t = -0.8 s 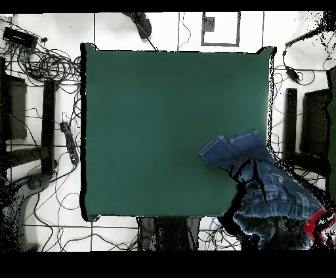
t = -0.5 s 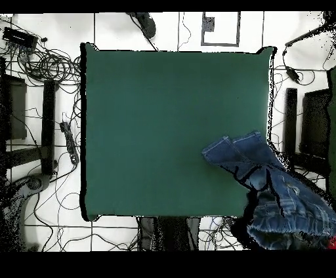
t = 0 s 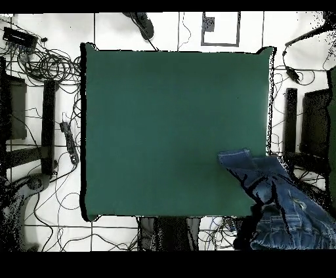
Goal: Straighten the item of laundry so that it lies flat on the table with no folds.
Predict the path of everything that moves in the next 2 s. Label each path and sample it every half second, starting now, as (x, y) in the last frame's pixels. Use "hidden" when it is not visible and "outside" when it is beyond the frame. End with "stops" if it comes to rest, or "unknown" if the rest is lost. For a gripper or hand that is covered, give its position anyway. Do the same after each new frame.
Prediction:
blue denim jeans: (284, 209) (279, 215) (289, 224) (311, 211) (310, 195)

